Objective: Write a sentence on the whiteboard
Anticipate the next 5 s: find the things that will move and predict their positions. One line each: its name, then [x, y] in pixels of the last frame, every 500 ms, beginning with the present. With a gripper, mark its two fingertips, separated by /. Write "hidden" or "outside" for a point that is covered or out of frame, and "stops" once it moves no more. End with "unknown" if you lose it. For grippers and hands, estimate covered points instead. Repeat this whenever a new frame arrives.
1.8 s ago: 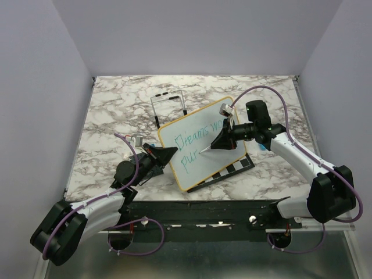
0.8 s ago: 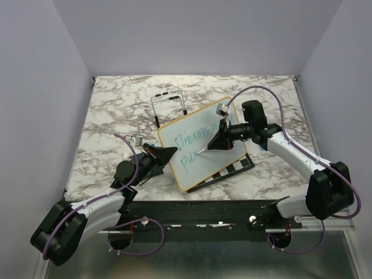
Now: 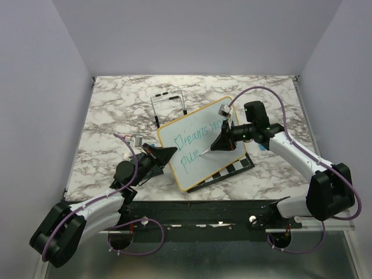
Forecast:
white marker pen: [208, 150] [206, 153] [212, 143] [210, 144] [210, 146] [211, 148] [212, 144] [212, 143] [215, 143] stops
robot's right gripper: [211, 147]/[212, 146] [209, 150]/[209, 149] [215, 140]/[215, 139] [213, 142]/[213, 140] [213, 145]/[214, 143] [214, 146]/[215, 144] [215, 141]/[215, 140] [215, 140]/[216, 139] [218, 144]/[218, 143] [220, 140]/[220, 139] [220, 139]/[221, 138]

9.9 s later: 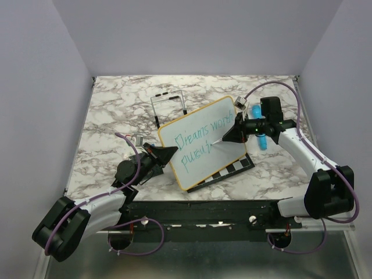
white marker pen: [220, 140] [222, 138] [223, 137] [224, 135] [225, 134] [226, 135] [226, 137] [226, 137] [226, 138] [227, 143] [223, 147]
robot's right gripper: [223, 138]/[224, 137] [225, 135]/[225, 134] [226, 140]/[227, 139] [231, 134]/[232, 133] [229, 131]/[230, 130] [228, 135]/[228, 134] [229, 135]/[230, 134] [229, 132]/[230, 131] [230, 135]/[230, 134] [231, 141]/[231, 140] [226, 145]/[227, 144]

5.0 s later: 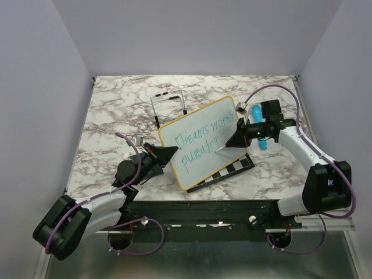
white marker pen: [223, 147] [225, 144] [226, 141] [227, 140] [227, 141] [227, 144] [225, 145] [223, 142] stops
robot's right gripper: [226, 145]/[227, 144] [228, 139]/[228, 138] [230, 138]/[230, 137] [230, 138]/[231, 137] [230, 138]/[231, 137] [231, 141]/[231, 140] [228, 143]/[229, 142] [227, 138]/[227, 137] stops

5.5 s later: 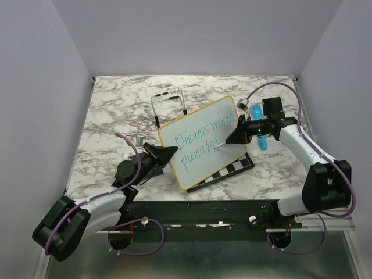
white marker pen: [223, 143] [234, 137] [238, 137] [238, 138] [238, 139] [236, 141] [232, 144] [229, 147] [223, 152] [215, 159] [212, 161]
robot's right gripper: [226, 141]/[227, 140] [238, 131]/[238, 130] [241, 136]/[242, 134] [242, 136]/[243, 135] [242, 136]/[243, 135] [238, 140]/[238, 139] [233, 144]/[233, 142] [232, 145]/[232, 144] [231, 144]/[232, 143] [211, 165]/[211, 163] [214, 160]/[214, 158]

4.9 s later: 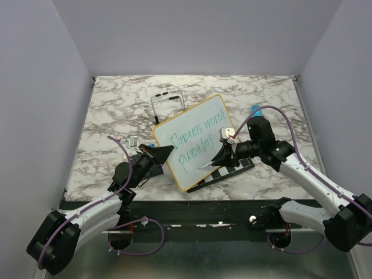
robot's right gripper: [212, 162]/[212, 160] [219, 155]/[219, 153] [219, 160]/[219, 158] [217, 163]/[217, 161] [210, 161]/[210, 159] [210, 159]/[210, 158] [208, 158]/[209, 156] [206, 159]/[206, 158] [210, 162]/[210, 161] [209, 166]/[209, 164] [213, 152]/[213, 150]

